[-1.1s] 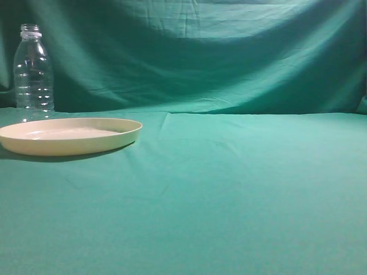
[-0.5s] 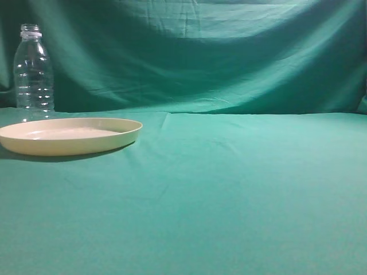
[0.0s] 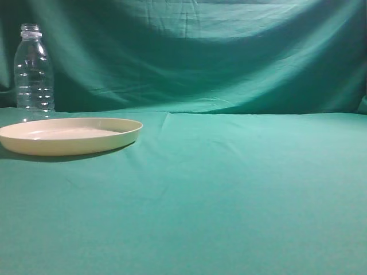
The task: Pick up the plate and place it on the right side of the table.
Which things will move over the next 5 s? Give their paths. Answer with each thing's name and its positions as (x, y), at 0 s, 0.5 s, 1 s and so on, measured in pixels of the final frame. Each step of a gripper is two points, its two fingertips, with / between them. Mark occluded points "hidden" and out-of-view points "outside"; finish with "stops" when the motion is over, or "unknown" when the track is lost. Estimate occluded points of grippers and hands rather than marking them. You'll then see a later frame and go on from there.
cream round plate: (70, 136) (70, 136) (70, 136) (70, 136) (70, 136) (70, 136) (68, 137) (93, 119) (184, 78) (296, 89) (344, 133)
black robot gripper: outside outside outside outside (138, 79)/(155, 80) (110, 126)/(160, 121) (124, 130)/(148, 131) (148, 99)/(156, 99) (226, 48)/(232, 45) outside outside

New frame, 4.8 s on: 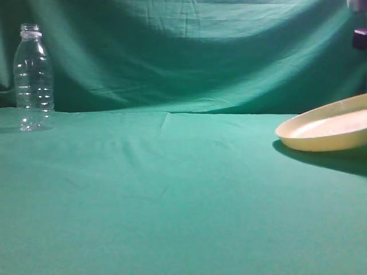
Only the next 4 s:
cream round plate: (347, 122) (341, 143) stops

